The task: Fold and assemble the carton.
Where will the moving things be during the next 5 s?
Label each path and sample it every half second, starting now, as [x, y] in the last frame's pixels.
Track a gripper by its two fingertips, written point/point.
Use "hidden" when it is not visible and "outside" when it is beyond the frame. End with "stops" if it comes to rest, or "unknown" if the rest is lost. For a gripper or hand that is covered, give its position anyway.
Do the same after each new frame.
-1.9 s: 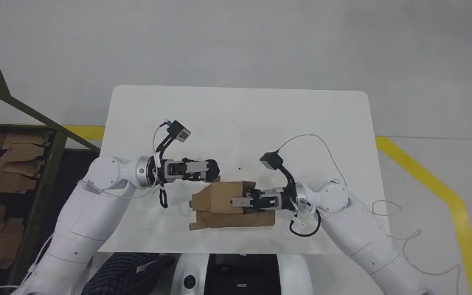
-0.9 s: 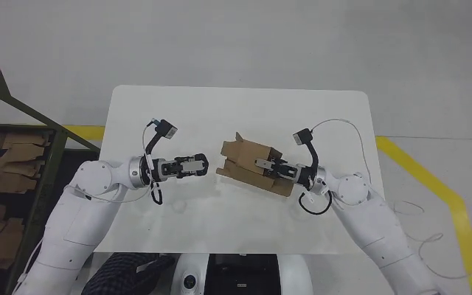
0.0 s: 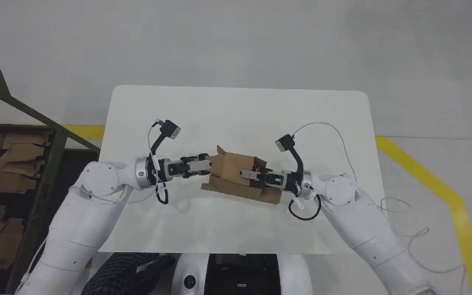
brown cardboard carton: [240, 176] [239, 170] [237, 163] [235, 159] [235, 162] [245, 166] [245, 181] [243, 186] [241, 188] stops
robot's left gripper: [211, 163]/[210, 165] [215, 174]/[213, 175] [220, 179]/[218, 180] [219, 177]/[218, 176] [217, 175]/[214, 173] [204, 169]/[196, 164] [198, 169]/[187, 162] [208, 176]/[201, 167] [200, 165]/[189, 156] [211, 176]/[203, 168] [217, 180]/[208, 173]
robot's right gripper: [240, 173]/[240, 173] [240, 166]/[240, 166] [237, 161]/[237, 161] [229, 166]/[229, 166] [228, 170]/[228, 170] [241, 169]/[241, 169] [245, 188]/[245, 188] [241, 194]/[241, 194] [242, 195]/[242, 194] [240, 197]/[239, 197] [237, 195]/[237, 194]

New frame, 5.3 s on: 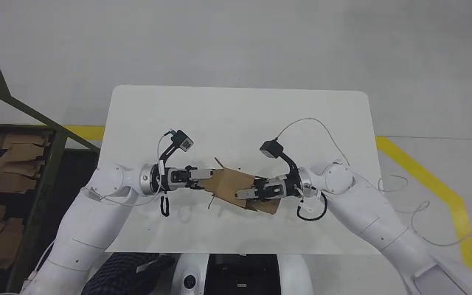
brown cardboard carton: [237, 189] [235, 189] [238, 184] [251, 170] [251, 170] [241, 183] [237, 188] [235, 199] [232, 203] [231, 202] [233, 198]
robot's left gripper: [220, 180]/[211, 173] [220, 179]/[212, 173] [217, 176]/[207, 170] [214, 180]/[202, 174] [217, 179]/[203, 174] [217, 177]/[204, 171] [218, 180]/[206, 174] [203, 164]/[186, 156] [209, 166]/[194, 159] [212, 171]/[197, 164] [216, 178]/[202, 172]
robot's right gripper: [236, 195]/[236, 195] [234, 195]/[234, 195] [236, 191]/[236, 191] [248, 177]/[248, 177] [250, 173]/[249, 173] [237, 189]/[237, 189] [234, 193]/[233, 193] [233, 203]/[233, 203] [229, 219]/[229, 219] [231, 206]/[231, 206] [231, 203]/[231, 203]

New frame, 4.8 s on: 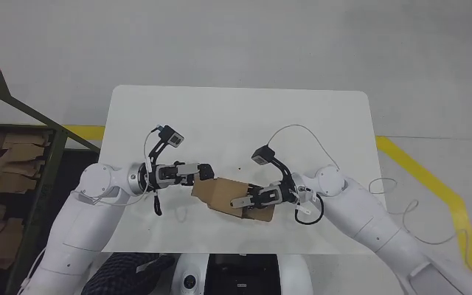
brown cardboard carton: [232, 198] [233, 196] [236, 192] [240, 192] [240, 193] [241, 195] [242, 198] [244, 200] stops
robot's left gripper: [214, 175]/[198, 168] [219, 179]/[205, 173] [210, 170]/[195, 164] [206, 171]/[204, 171] [206, 170]/[211, 174] [208, 172]/[215, 177] [213, 178]/[220, 185] [215, 182]/[221, 191] [218, 183]/[224, 193] [220, 183]/[226, 193] [213, 176]/[217, 184]
robot's right gripper: [231, 204]/[231, 204] [231, 201]/[231, 201] [235, 197]/[235, 197] [239, 196]/[238, 196] [239, 197]/[239, 197] [241, 200]/[240, 200] [241, 202]/[241, 202] [242, 203]/[241, 203] [239, 205]/[239, 205] [240, 205]/[239, 205] [243, 204]/[243, 204]

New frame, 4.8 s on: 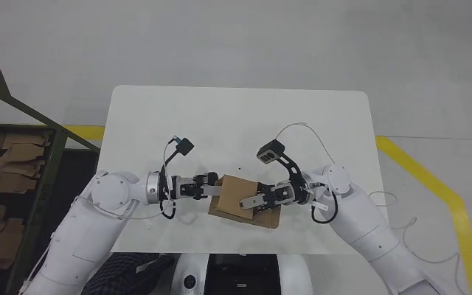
brown cardboard carton: [243, 201] [249, 200] [258, 187] [260, 182] [261, 182] [258, 182] [256, 179] [256, 179] [254, 181] [252, 183] [251, 184]
robot's left gripper: [218, 182]/[224, 191] [206, 163]/[205, 176] [205, 155]/[206, 198] [213, 155]/[219, 205] [213, 154]/[219, 204] [221, 153]/[229, 203] [223, 155]/[227, 207] [225, 155]/[224, 207] [225, 156]/[224, 207] [232, 162]/[231, 212] [234, 163]/[232, 214]
robot's right gripper: [241, 205]/[240, 205] [246, 204]/[246, 205] [255, 186]/[254, 186] [258, 181]/[258, 181] [258, 179]/[258, 179] [252, 180]/[252, 180] [249, 178]/[249, 178] [248, 178]/[248, 178] [244, 184]/[244, 184] [242, 185]/[242, 185] [240, 186]/[240, 186]

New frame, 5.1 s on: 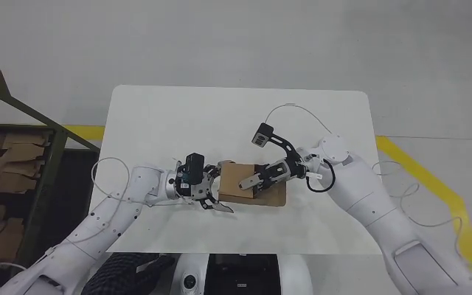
robot's left gripper: [234, 163]/[232, 214] [237, 166]/[235, 209] [237, 169]/[236, 205] [237, 169]/[236, 202] [232, 165]/[231, 198] stops
robot's right gripper: [240, 186]/[240, 186] [240, 187]/[240, 187] [240, 186]/[240, 186] [245, 181]/[241, 186] [254, 174]/[250, 178] [258, 179]/[258, 179] [249, 175]/[249, 175] [237, 177]/[237, 177] [229, 182]/[229, 182] [224, 183]/[224, 183] [232, 177]/[232, 177]

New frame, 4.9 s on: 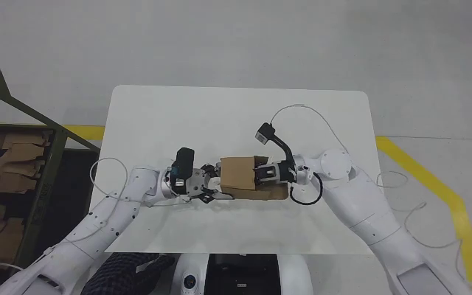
brown cardboard carton: [251, 178] [251, 178] [251, 178] [250, 177] [244, 173] [240, 169] [240, 175] [241, 177] [242, 178] [243, 178] [238, 171]
robot's left gripper: [234, 167]/[234, 198] [234, 167]/[234, 199] [234, 167]/[233, 199] [231, 166]/[231, 197] [225, 162]/[225, 193] [219, 156]/[221, 187] [223, 165]/[224, 196] [222, 165]/[223, 196] [224, 168]/[224, 199] [224, 167]/[224, 199] [218, 160]/[220, 192]
robot's right gripper: [229, 178]/[229, 178] [226, 180]/[226, 180] [221, 182]/[221, 182] [233, 177]/[233, 177] [262, 166]/[262, 166] [258, 194]/[258, 194] [251, 183]/[251, 183] [258, 166]/[259, 166] [260, 155]/[260, 155] [250, 162]/[250, 162] [295, 156]/[295, 156]

